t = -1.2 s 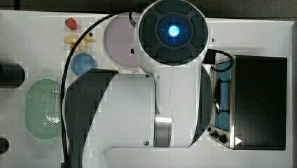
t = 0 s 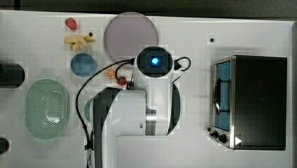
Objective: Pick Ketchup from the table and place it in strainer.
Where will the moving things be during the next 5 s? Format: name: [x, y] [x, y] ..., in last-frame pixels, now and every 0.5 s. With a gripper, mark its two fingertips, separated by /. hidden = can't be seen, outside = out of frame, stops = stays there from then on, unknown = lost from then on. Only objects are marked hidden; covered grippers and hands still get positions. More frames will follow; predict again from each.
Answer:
red ketchup bottle: hidden [139, 100] [139, 100] [138, 100] [137, 101] hidden hidden [92, 101] [62, 107] [42, 112] [51, 114]
gripper: [161, 98]/[137, 95] [159, 95]/[137, 97] [158, 96]/[138, 97] [154, 102]/[136, 104] [152, 99]/[138, 101] [155, 104]/[140, 106] [141, 86]/[121, 88] [93, 101]/[75, 103] [52, 111]/[33, 112] [54, 117]/[32, 116] [59, 109]/[36, 105]

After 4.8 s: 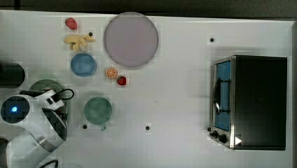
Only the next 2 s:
gripper: [61, 117]/[38, 114] [64, 88]/[38, 82] [119, 82]/[96, 65] [177, 92]/[156, 65] [184, 96]/[164, 68]

